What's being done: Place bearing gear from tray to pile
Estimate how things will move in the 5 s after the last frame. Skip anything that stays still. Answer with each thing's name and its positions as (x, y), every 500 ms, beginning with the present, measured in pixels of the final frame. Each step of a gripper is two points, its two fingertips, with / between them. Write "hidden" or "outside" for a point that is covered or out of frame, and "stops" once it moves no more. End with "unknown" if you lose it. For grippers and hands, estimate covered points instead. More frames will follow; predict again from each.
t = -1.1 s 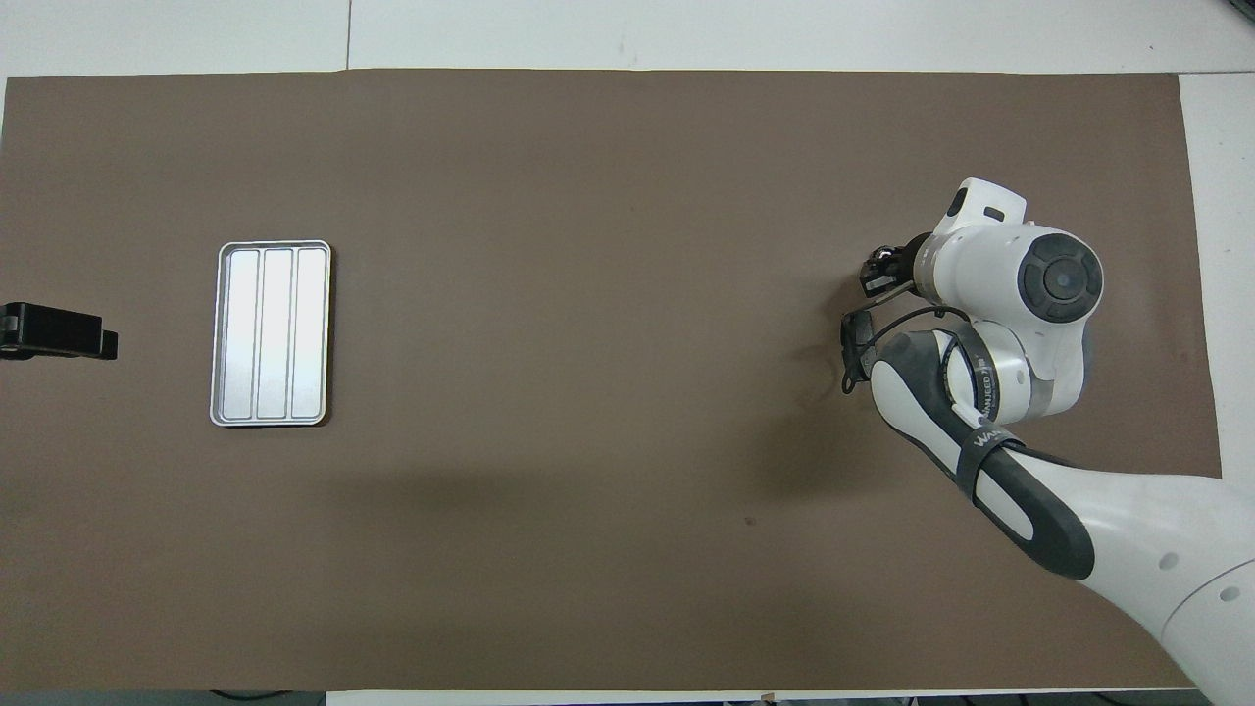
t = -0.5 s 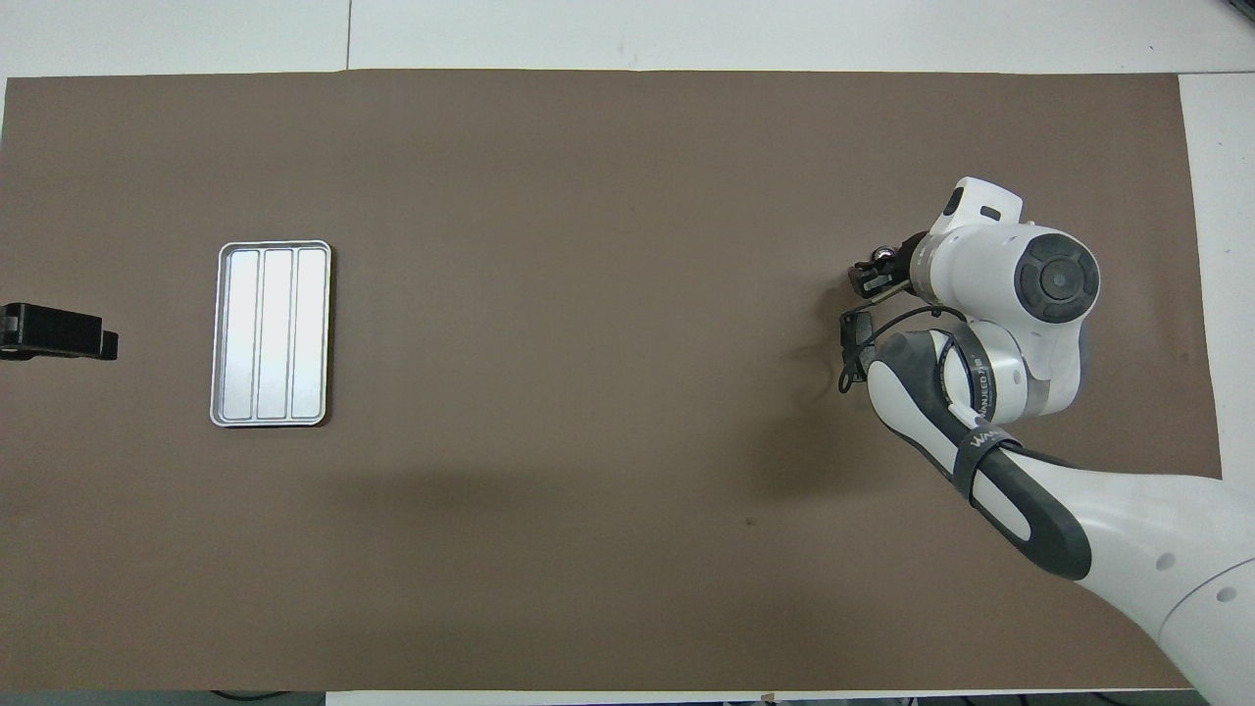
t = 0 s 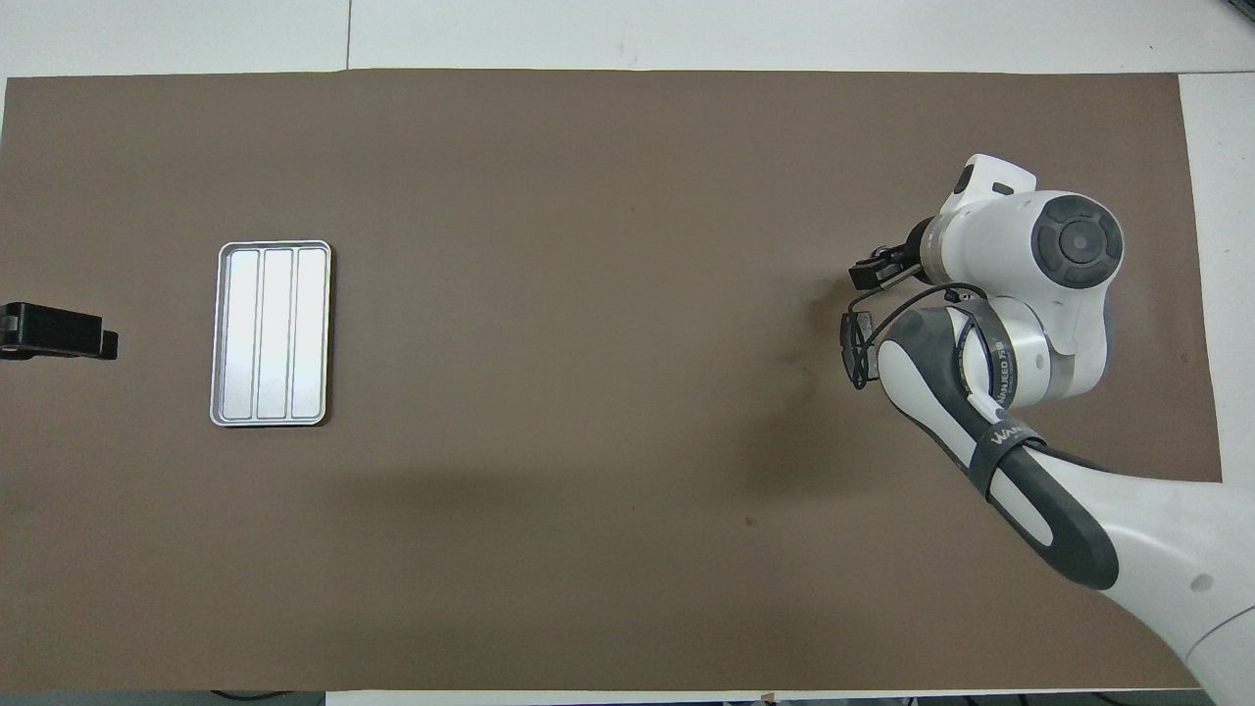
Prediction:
robot's right gripper: (927, 238)/(864, 267) (957, 232)/(888, 264) (987, 231)/(912, 265) (1001, 232)/(925, 266) (1058, 281)/(966, 306) (1119, 354)/(1012, 365) (1131, 373)/(1020, 378) (1147, 324)/(1033, 329) stops

